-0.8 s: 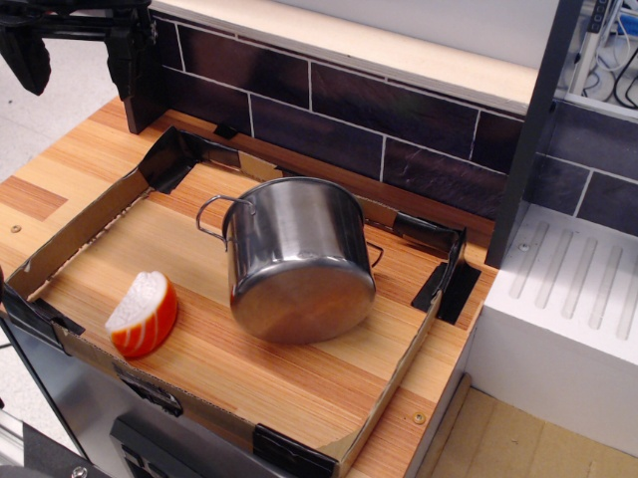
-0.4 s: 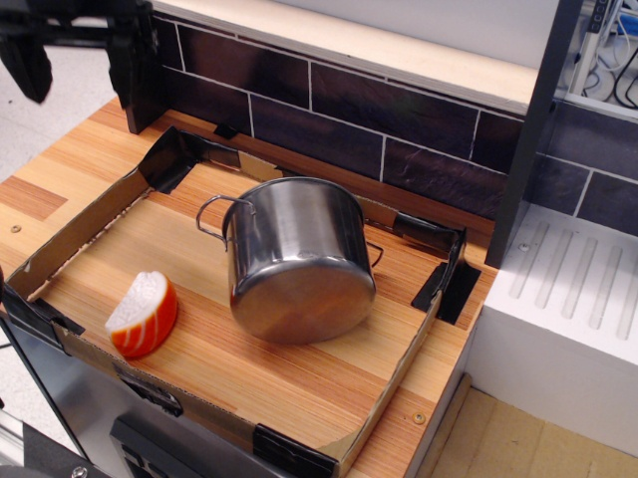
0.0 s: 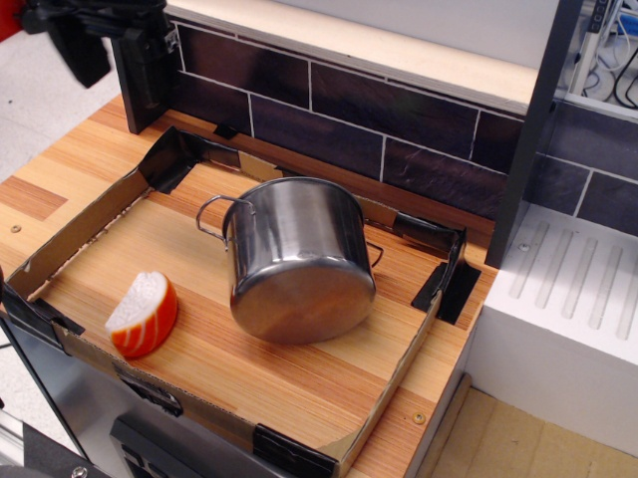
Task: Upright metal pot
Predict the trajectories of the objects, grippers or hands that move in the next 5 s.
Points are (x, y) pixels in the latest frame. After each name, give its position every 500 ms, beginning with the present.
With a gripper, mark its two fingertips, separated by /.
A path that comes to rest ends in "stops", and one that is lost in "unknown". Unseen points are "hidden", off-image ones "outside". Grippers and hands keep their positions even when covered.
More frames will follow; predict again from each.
stainless steel pot: (298, 260) (298, 260) (298, 260) (298, 260) (298, 260) (308, 260) (324, 260) (333, 261) (315, 266) (304, 269) (287, 272)
black robot gripper: (93, 84)/(155, 105) (181, 120)/(207, 140) (245, 145)/(246, 165) (258, 156)/(244, 172) (257, 177)/(229, 190) (260, 204)/(231, 217) (269, 227)/(247, 238) (274, 247)/(257, 257) (263, 258)/(247, 267) (255, 261)/(239, 272) (274, 277)/(229, 290)

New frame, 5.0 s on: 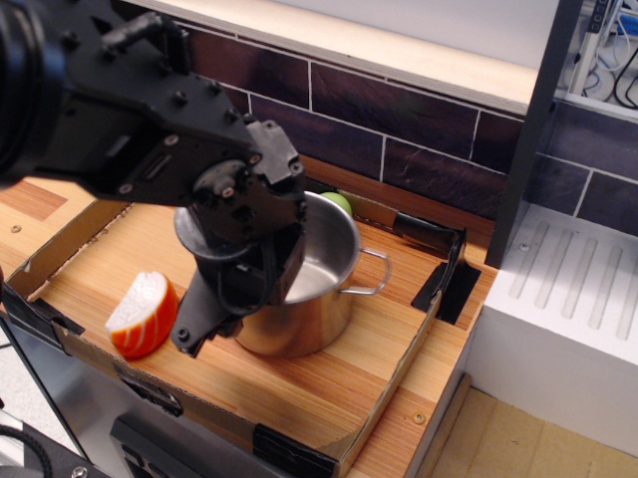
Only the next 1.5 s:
black robot gripper: (274, 277)/(229, 290) (282, 247)/(245, 268) (263, 186)/(241, 212) (237, 104)/(215, 129)

